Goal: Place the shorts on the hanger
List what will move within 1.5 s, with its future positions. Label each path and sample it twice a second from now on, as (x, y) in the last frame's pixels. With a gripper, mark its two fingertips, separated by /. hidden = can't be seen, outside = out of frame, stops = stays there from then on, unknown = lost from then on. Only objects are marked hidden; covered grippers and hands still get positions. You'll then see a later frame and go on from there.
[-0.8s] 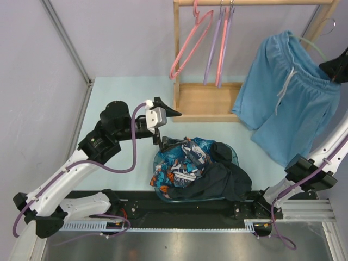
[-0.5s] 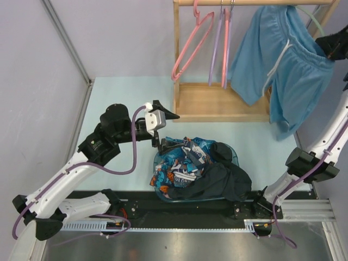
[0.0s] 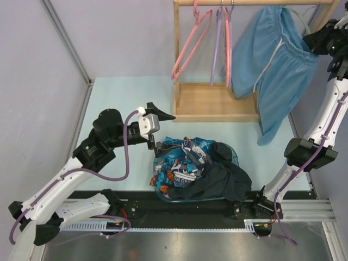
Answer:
light blue shorts: (276, 68) (284, 75) stops
pale green hanger: (296, 26) (301, 28) stops
robot's left gripper: (176, 118)/(182, 144) (165, 113)/(176, 130) (134, 95)/(150, 105) (129, 127)/(144, 136)
robot's right gripper: (307, 37)/(308, 37) (303, 38)/(326, 37) (280, 48)/(308, 40) (240, 125)/(258, 117)

